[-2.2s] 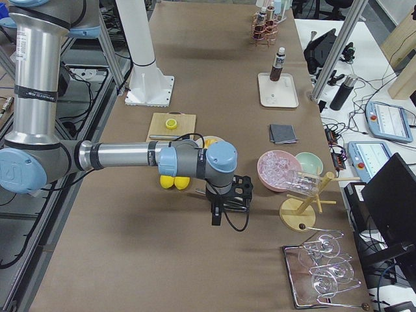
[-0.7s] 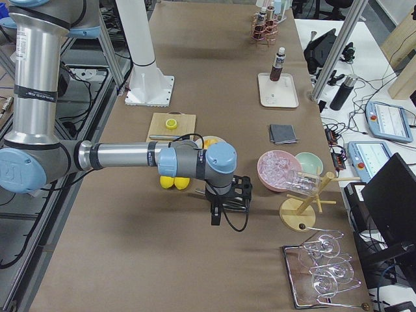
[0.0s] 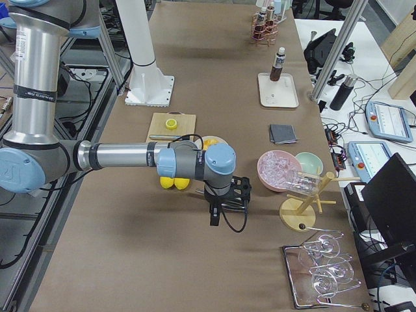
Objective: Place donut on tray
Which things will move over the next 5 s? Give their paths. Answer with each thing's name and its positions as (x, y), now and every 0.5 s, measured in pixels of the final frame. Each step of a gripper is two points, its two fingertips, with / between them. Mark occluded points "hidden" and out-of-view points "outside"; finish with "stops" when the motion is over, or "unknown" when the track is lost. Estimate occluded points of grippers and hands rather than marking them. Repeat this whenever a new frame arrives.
white plate: (212, 153) (212, 153) (212, 153) (212, 153) (212, 153) (212, 153) (212, 153) (212, 153) (212, 153) (214, 151) (220, 144)
black gripper: (214, 226)/(215, 210) (214, 225)/(215, 210) (214, 225)/(215, 209) (217, 216)/(218, 201) (220, 207)/(222, 192) (219, 186)/(222, 172) (214, 175)/(217, 163) (211, 173)/(214, 162) (211, 175)/(214, 164) (211, 172)/(214, 163) (214, 161)/(216, 156)

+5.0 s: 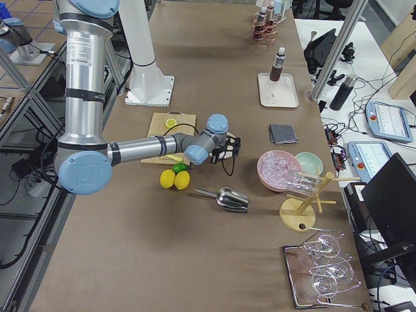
white plate: (219, 146) (243, 121) (262, 101) (273, 91) (275, 91) stops
yellow glazed donut: hidden (255, 111) (265, 99) (276, 89) (279, 89) (281, 90) stops
black gripper: (213, 162)/(215, 157) (236, 134)/(237, 129) (253, 111)/(253, 108) (263, 99)/(262, 96) (264, 99)/(263, 95) (266, 98)/(264, 94) (266, 97)/(263, 91) (264, 101)/(259, 94) (249, 132)/(247, 123) (234, 163)/(235, 152) (223, 190)/(225, 177)

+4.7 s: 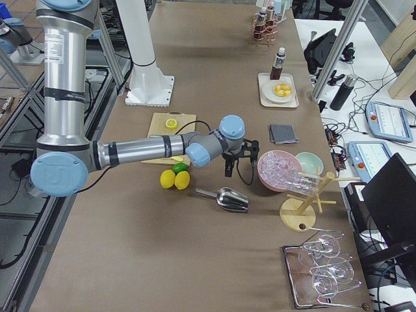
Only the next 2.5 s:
black gripper: (228, 176)/(230, 164) (220, 200)/(221, 186) (212, 223)/(212, 208) (205, 244)/(204, 228) stops

